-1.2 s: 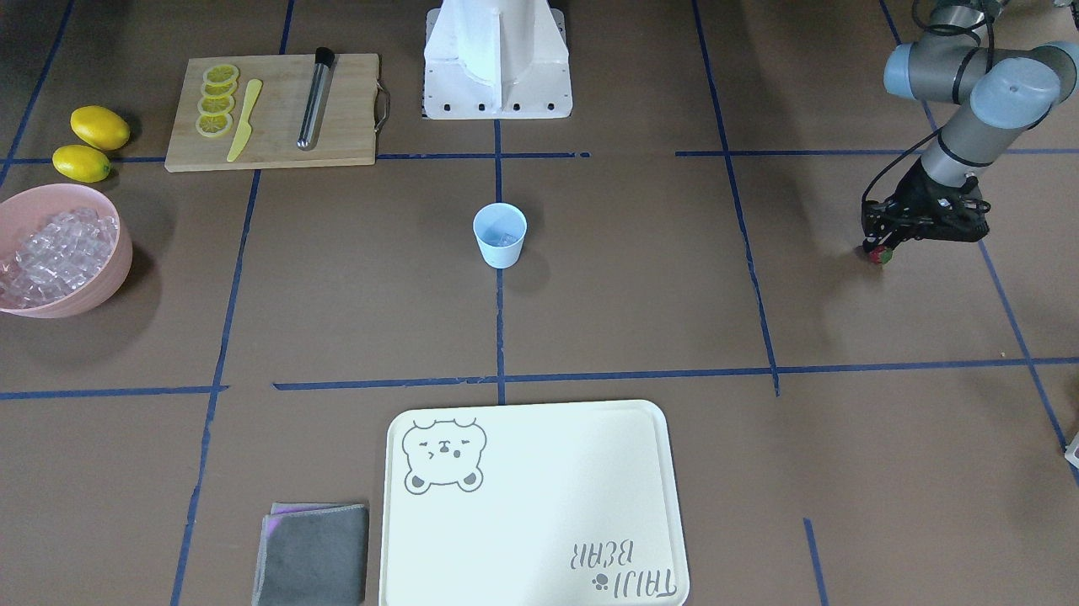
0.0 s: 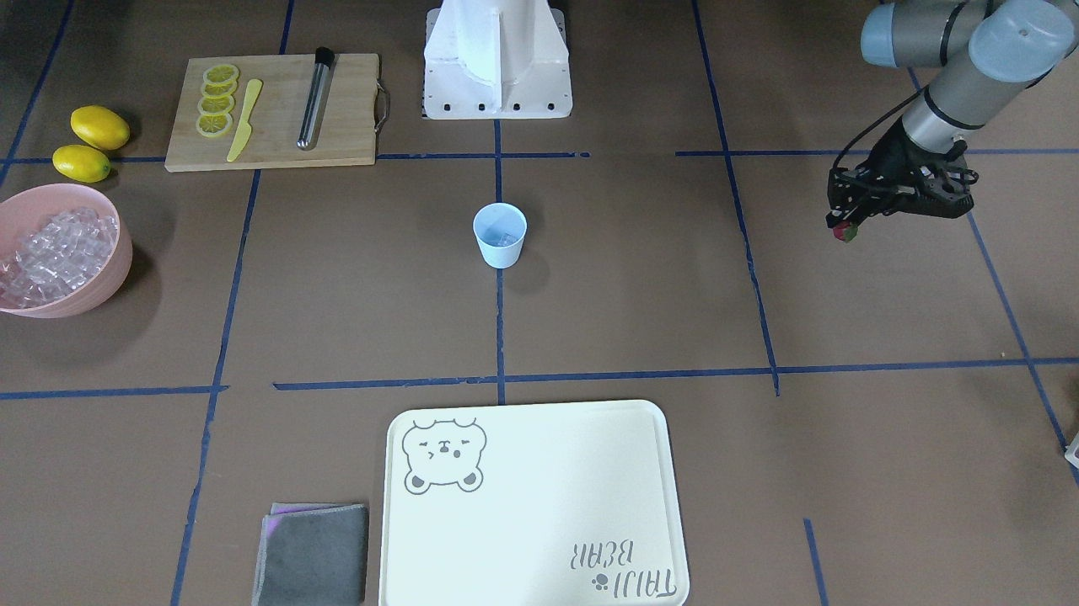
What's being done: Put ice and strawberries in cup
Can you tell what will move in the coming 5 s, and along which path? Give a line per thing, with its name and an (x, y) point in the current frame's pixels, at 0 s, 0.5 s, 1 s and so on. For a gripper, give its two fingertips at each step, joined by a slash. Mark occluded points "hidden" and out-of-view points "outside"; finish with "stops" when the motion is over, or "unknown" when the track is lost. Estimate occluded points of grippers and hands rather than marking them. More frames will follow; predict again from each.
small red strawberry: (845, 232) (741, 223) (636, 213) (554, 209) (501, 212) (504, 224) (506, 236) stops
robot's left gripper: (823, 227)/(805, 225) (747, 215)/(727, 214) (645, 204)/(625, 204) (550, 204)/(530, 205) (509, 203)/(490, 205) (533, 203)/(483, 208) (567, 207)/(505, 208) (733, 244)/(664, 233) (949, 259)/(875, 243) outside/(1038, 198) outside

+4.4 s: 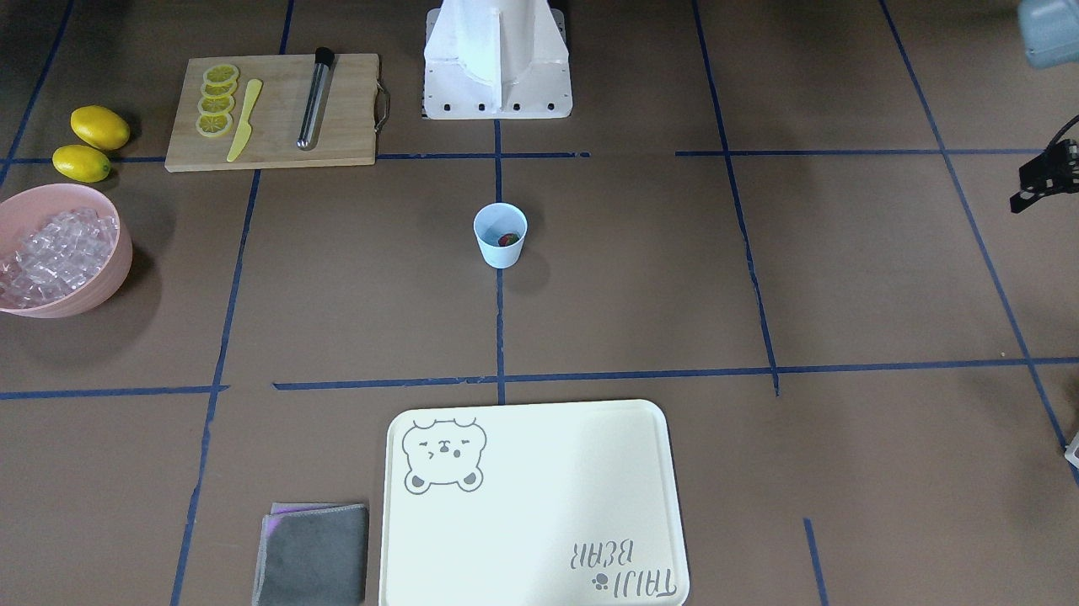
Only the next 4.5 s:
robot's left gripper: outside/(1022, 205) outside outside outside outside outside outside stops

